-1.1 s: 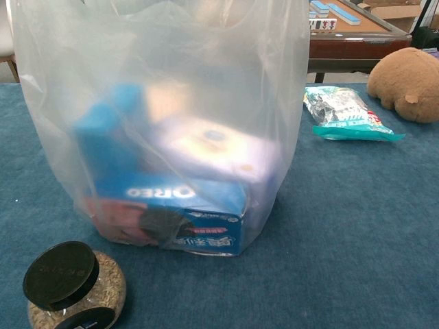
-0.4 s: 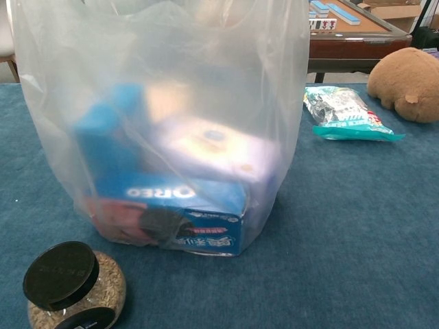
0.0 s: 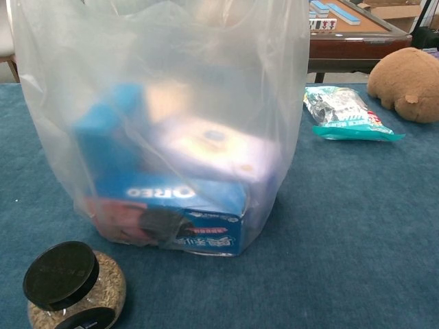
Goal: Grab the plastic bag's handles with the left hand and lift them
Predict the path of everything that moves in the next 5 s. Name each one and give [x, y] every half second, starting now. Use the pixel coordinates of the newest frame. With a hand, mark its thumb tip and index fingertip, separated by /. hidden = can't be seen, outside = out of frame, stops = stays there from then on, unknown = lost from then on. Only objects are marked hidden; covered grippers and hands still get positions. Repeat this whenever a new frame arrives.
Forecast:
translucent plastic bag of groceries: [168, 120] [168, 120] [168, 120] [169, 121] [171, 122] [175, 125] [181, 128] [189, 129] [198, 129] [199, 127] [187, 126]
left five-fingered robot hand: outside outside outside [103, 0]/[142, 2] [141, 0]/[183, 10] [191, 0]/[239, 5] [227, 0]/[277, 5] [254, 0]/[304, 5] [271, 0]/[319, 0] outside outside

